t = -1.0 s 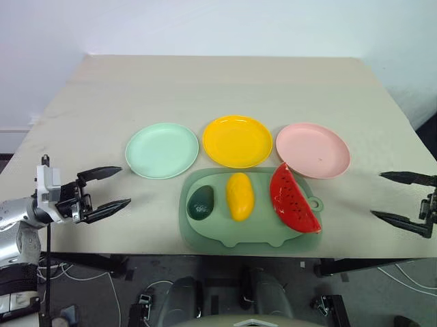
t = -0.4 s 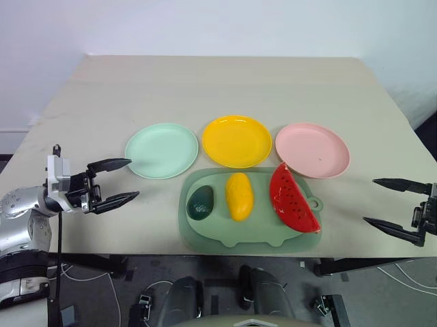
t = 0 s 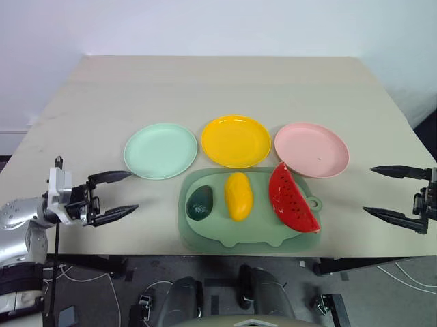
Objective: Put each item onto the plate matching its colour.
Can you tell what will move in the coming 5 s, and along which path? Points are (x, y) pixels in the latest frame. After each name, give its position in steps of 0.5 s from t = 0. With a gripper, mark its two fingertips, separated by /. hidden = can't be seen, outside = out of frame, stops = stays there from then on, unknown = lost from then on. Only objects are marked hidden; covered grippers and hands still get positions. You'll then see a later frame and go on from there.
red watermelon slice: (292, 200) (292, 201) (295, 206) (292, 205) (297, 180) (319, 145) (321, 139) (321, 140) (325, 141) stops
yellow mango: (239, 196) (239, 196) (239, 196) (239, 196) (239, 196) (239, 196) (239, 196) (239, 196) (236, 197) (229, 200) (235, 184)
left gripper: (132, 173)/(139, 206) (140, 180)/(148, 213) (152, 183)/(161, 215) stops
right gripper: (370, 169)/(363, 208) (320, 165)/(316, 199) (293, 184)/(283, 206) (282, 187)/(273, 212) (288, 166)/(278, 186) (313, 137)/(303, 150) (326, 130)/(309, 143) (288, 132)/(272, 151) (244, 171)/(225, 185) (231, 186)/(214, 202) (234, 176)/(221, 190)

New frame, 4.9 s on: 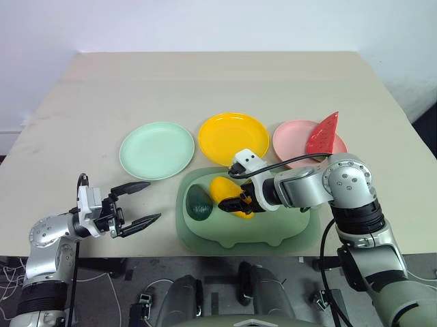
yellow mango: (231, 198) (243, 145) (237, 134) (243, 130) (243, 130) (239, 133) stops
dark green avocado: (199, 202) (199, 202) (199, 202) (199, 202) (199, 202) (200, 202) (199, 207) (198, 208) (198, 209) (189, 172) (165, 151)
left gripper: (151, 183)/(161, 214) (153, 179)/(163, 211) (152, 183)/(163, 213) (161, 175)/(166, 209) (195, 170)/(191, 203) (214, 184)/(203, 216) (216, 196)/(203, 228) (214, 197)/(202, 229) (214, 199)/(204, 228) (198, 162)/(197, 187) (170, 142)/(179, 161)
right gripper: (231, 189)/(218, 205) (241, 139)/(229, 149) (236, 127)/(221, 138) (295, 157)/(283, 178) (309, 184)/(299, 214) (312, 195)/(300, 226) (312, 192)/(299, 222) (306, 192)/(296, 226) (302, 191)/(293, 227) (299, 191)/(290, 226) (294, 187)/(286, 222)

